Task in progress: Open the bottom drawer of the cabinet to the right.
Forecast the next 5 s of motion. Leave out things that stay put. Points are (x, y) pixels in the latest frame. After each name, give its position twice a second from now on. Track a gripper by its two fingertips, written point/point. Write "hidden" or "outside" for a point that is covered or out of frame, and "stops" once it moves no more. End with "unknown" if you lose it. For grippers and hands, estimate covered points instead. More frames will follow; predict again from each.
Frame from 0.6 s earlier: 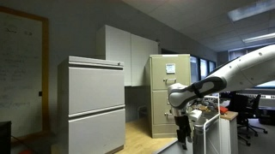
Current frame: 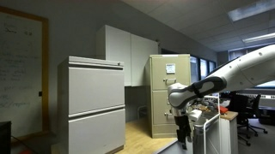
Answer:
gripper: (190, 141)/(185, 148) (185, 138)/(180, 144) (169, 124)/(162, 126) (166, 112)/(158, 113) (173, 110)/(165, 110) (179, 111)/(171, 110) (181, 110)/(172, 106) (182, 119)/(173, 114) (180, 120)/(172, 114) stops

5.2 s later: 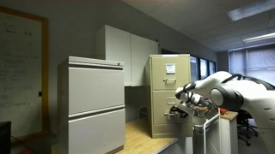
beige file drawer: (169, 107) (169, 107) (170, 107) (171, 109) (174, 111) (176, 113) (178, 114) (179, 115) (180, 116) stops
gripper: (179, 120)/(173, 116) (177, 117)/(174, 116) (177, 118)/(174, 117) (180, 120)/(177, 119) (183, 124)/(180, 122) (188, 128)/(184, 126) (189, 130)/(186, 128) (193, 130)/(186, 127) (200, 132)/(188, 128) (202, 133)/(190, 129) (189, 115)/(178, 112)

